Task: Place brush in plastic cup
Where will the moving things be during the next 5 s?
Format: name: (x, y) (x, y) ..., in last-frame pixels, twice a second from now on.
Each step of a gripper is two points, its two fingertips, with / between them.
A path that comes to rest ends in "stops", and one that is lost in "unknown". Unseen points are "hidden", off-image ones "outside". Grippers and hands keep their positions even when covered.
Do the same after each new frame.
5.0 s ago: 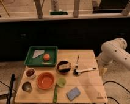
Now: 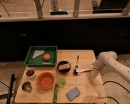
white dish brush with dark bristles: (84, 71) (84, 71) (84, 71) (84, 71) (84, 71) (83, 72) (84, 72) (84, 73) (85, 72) (86, 71) (88, 70)
robot's right gripper: (93, 78)/(92, 66) (94, 78)/(93, 66) (94, 78)/(93, 67) (95, 78)/(94, 68) (94, 79)/(93, 68) (93, 79)/(89, 68) (91, 79)/(87, 69) (88, 77)/(86, 72) (87, 74)/(87, 73) (87, 71)/(87, 71) (90, 71)/(89, 71)

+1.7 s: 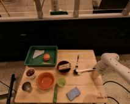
white dish brush with dark bristles: (84, 71) (84, 71) (84, 72) (84, 73) (84, 73) (86, 72) (87, 71) (87, 70) (86, 69) (84, 69) (83, 69)
robot's right gripper: (94, 78)/(94, 68) (93, 79)/(90, 67) (92, 79)/(88, 68) (89, 79)/(86, 70) (87, 75)/(86, 73) (87, 73)/(87, 72) (88, 71)/(88, 70) (91, 73)/(91, 72) (90, 73)/(90, 72) (90, 73)/(89, 72) (89, 72)/(88, 71)

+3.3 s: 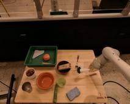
white dish brush with dark bristles: (88, 70) (86, 70) (85, 69) (83, 69) (82, 68) (80, 68) (79, 68) (78, 67) (76, 67) (75, 67) (73, 66)
robot's right gripper: (90, 71)/(89, 71) (93, 75)/(92, 74) (90, 73)/(90, 72) (89, 72)/(89, 71) (89, 72)/(88, 71) (87, 71)/(87, 70) (85, 70)/(85, 69) (83, 70)/(83, 69) (80, 69)/(79, 68) (78, 69)/(77, 68) (76, 68)/(75, 67)

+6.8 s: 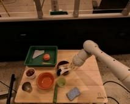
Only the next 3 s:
white dish brush with dark bristles: (66, 70) (62, 74) (60, 77) (58, 81) (56, 83) (55, 84) (55, 85)
robot's right gripper: (69, 72)/(69, 71) (66, 75)/(66, 74) (64, 78)/(63, 77) (62, 80)/(61, 80) (61, 82)/(60, 81) (60, 83)/(59, 82) (59, 82)/(58, 82)

